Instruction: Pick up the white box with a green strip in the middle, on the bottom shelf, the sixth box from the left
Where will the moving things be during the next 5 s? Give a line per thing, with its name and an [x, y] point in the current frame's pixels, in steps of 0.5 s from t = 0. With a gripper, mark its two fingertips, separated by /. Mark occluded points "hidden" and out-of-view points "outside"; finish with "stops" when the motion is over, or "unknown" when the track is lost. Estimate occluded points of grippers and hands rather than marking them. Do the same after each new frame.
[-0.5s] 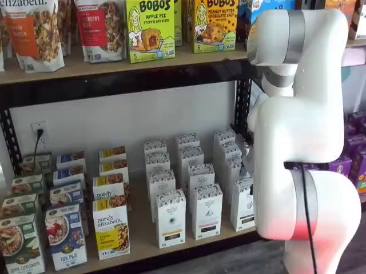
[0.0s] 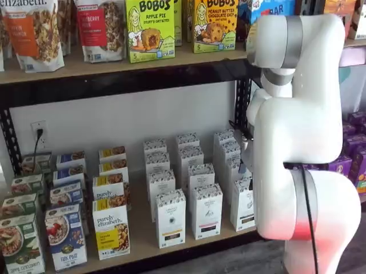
robot gripper: [254, 190]/[248, 176] [253, 191]/[247, 178] [252, 193]/[246, 179] [250, 199]/[245, 185] [249, 203]/[244, 189] [248, 204]/[244, 193] [248, 204]/[244, 195] [248, 205]/[245, 196] [249, 206]/[245, 197] [249, 202]/[245, 193] [249, 195]/[246, 187]

